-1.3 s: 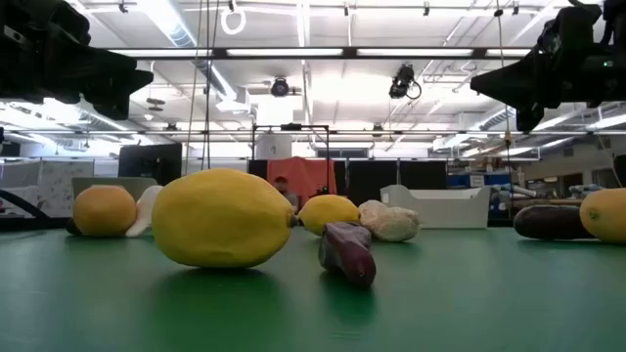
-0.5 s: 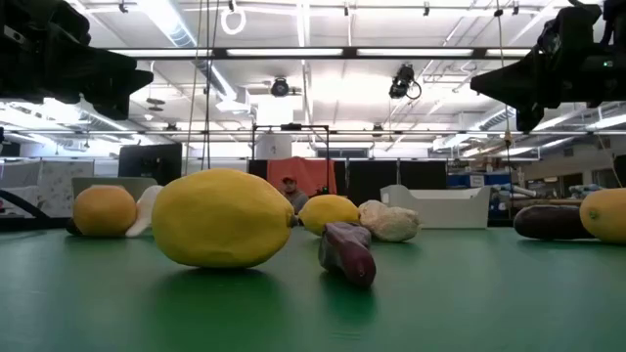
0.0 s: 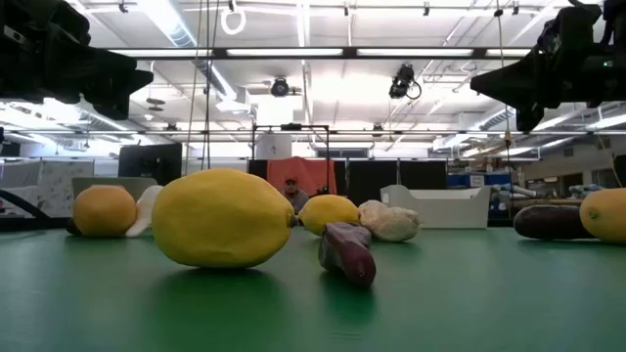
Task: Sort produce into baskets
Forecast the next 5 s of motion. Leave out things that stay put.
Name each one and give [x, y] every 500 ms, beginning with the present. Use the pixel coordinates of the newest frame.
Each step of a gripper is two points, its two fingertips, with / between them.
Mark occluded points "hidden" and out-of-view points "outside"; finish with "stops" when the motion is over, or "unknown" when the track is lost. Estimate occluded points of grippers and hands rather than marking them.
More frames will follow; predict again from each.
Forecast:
robot's left gripper: [150, 78]/[134, 65] [150, 78]/[134, 65] [150, 78]/[134, 65] [150, 78]/[134, 65] [164, 81]/[160, 74] [159, 54]/[157, 37] [162, 58]/[158, 36] [197, 57]/[197, 34] [236, 37]/[236, 10] [264, 82]/[268, 52] [265, 100]/[271, 66]
robot's right gripper: [469, 85]/[468, 88] [469, 85]/[468, 88] [469, 85]/[468, 88] [469, 75]/[469, 78] [470, 81]/[471, 86] [460, 49]/[460, 54] [436, 38]/[439, 46] [506, 97]/[506, 102] [551, 161]/[545, 169] [551, 213]/[538, 215] [543, 235]/[534, 233]

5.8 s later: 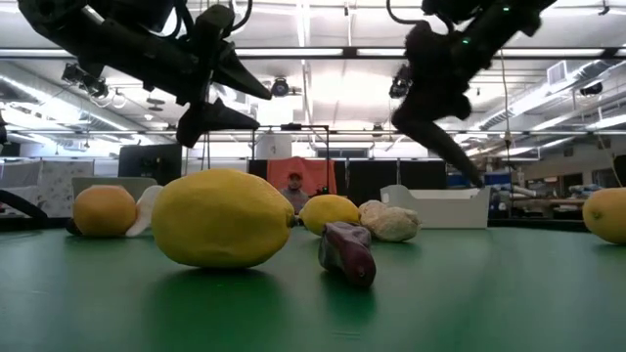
large dark eggplant: [438, 144] [419, 131] [399, 118] [386, 125] [402, 153] hidden hidden hidden hidden hidden hidden
robot's left gripper: [261, 125]/[272, 98] [258, 131]/[269, 104] [248, 147]/[261, 123] [238, 160]/[253, 138] [235, 160]/[250, 136] [231, 165]/[247, 144] [233, 161]/[248, 143] [227, 138]/[242, 120] [124, 163]/[127, 159] [77, 218]/[80, 216] [81, 236]/[84, 235]
robot's right gripper: [391, 119]/[400, 129] [367, 85]/[376, 96] [377, 88]/[386, 97] [364, 100]/[372, 108] [374, 138]/[382, 141] [402, 175]/[409, 176] [400, 178]/[412, 180] [378, 129]/[388, 138] [362, 116]/[372, 127] [359, 110]/[369, 122] [358, 109]/[368, 121]

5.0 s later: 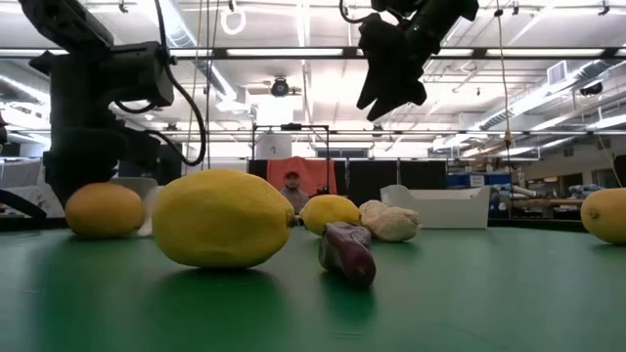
small dark eggplant: hidden [144, 171] [259, 76] [308, 53] [324, 60] [357, 100] [410, 161] hidden hidden hidden hidden
robot's left gripper: [82, 236]/[84, 235] [136, 178]/[137, 175] [265, 72]/[266, 68] [317, 64]/[318, 60] [316, 68]/[318, 64] [274, 127]/[290, 113] [263, 136]/[279, 124] [256, 147]/[272, 137] [254, 156]/[268, 144] [226, 148]/[236, 136] [221, 146]/[231, 135]
robot's right gripper: [358, 109]/[368, 120] [338, 81]/[345, 99] [315, 36]/[318, 60] [314, 38]/[318, 61] [318, 51]/[318, 53] [355, 111]/[356, 111] [415, 167]/[416, 167] [416, 185]/[426, 184] [341, 147]/[349, 152] [331, 200]/[336, 201] [326, 215]/[327, 215]

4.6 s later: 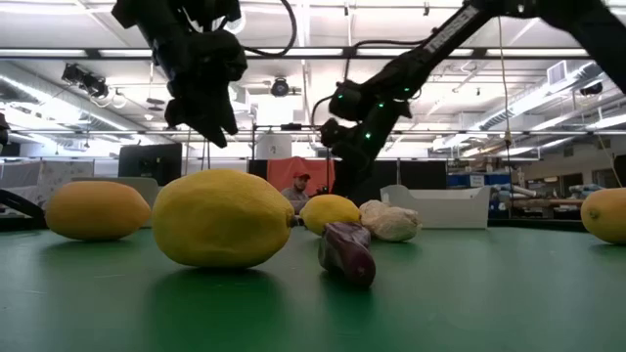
slender dark eggplant: hidden hidden hidden hidden [348, 171] [400, 170] [432, 182] hidden hidden hidden hidden
robot's left gripper: [224, 147]/[234, 134] [220, 146]/[231, 135] [221, 146]/[232, 135] [222, 146]/[234, 134] [223, 146]/[236, 134] [239, 137]/[252, 124] [262, 117]/[274, 101] [270, 98]/[273, 78] [276, 76]/[274, 56] [310, 78]/[310, 37] [330, 204]/[353, 187]
robot's right gripper: [330, 202]/[333, 203] [326, 216]/[326, 216] [331, 227]/[330, 227] [331, 226]/[331, 226] [342, 180]/[342, 180] [404, 166]/[404, 166] [432, 194]/[437, 196] [408, 152]/[420, 157] [394, 78]/[408, 89] [408, 37]/[419, 55] outside/[474, 6]

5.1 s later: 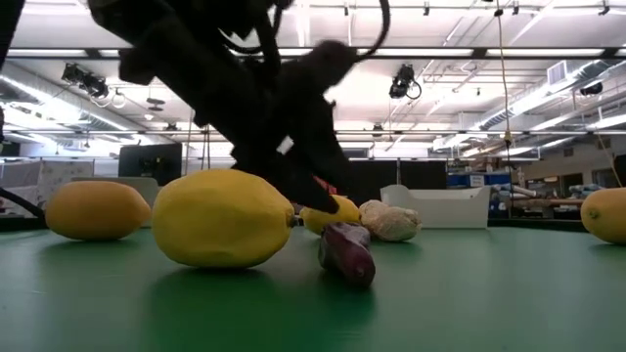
small purple eggplant: [352, 236] [353, 236] [353, 236] [359, 226] hidden hidden hidden hidden [418, 20] [419, 63] [428, 106]
cream garlic bulb: [395, 224] [397, 224] [398, 224] [406, 224] [414, 224] stops
robot's left gripper: [339, 210]/[362, 196] [338, 219]/[359, 214] [337, 238]/[355, 237] [359, 228]/[367, 226] [392, 98]/[396, 87] outside outside outside outside [335, 31]/outside [328, 67]/[336, 51]
robot's right gripper: outside/[487, 2] outside outside/[524, 8] outside/[522, 7] outside outside outside outside outside [423, 79]/[424, 79] [427, 115]/[428, 115]

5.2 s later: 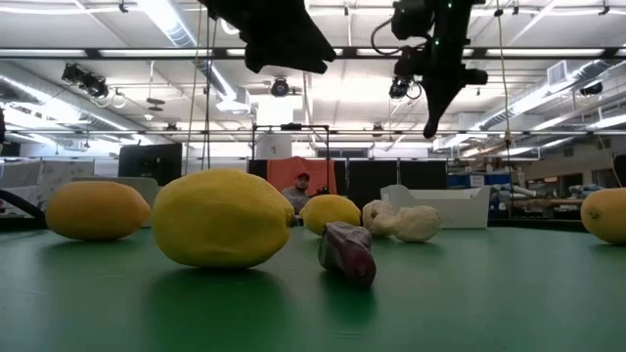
small purple eggplant: [434, 115] [439, 170] [441, 187] hidden hidden hidden hidden hidden hidden hidden hidden
wrinkled purple eggplant: [347, 255] [347, 255] [347, 255] [347, 255] [347, 255] [347, 255] [347, 255] [347, 255] [361, 258] hidden hidden
large yellow lemon: [223, 218] [223, 218] [223, 218] [223, 218] [223, 218] [223, 218] [223, 218] [222, 218] [234, 219] stops
robot's left gripper: [325, 69]/[334, 57] [315, 70]/[324, 64] [319, 65]/[328, 59] [322, 73]/[330, 61] [309, 33]/[307, 10] [298, 21]/outside [325, 92]/[303, 68] [368, 183]/[331, 179] [389, 244]/[340, 270] [390, 253]/[371, 267] [394, 57]/[390, 46]
robot's right gripper: [433, 123]/[435, 123] [437, 174]/[440, 174] [434, 177]/[445, 179] [400, 146]/[406, 158] [386, 102]/[395, 115] [418, 61]/[432, 84] [515, 14]/[530, 55] [539, 28]/[560, 79] [549, 11]/[570, 66] [540, 10]/[561, 65] outside

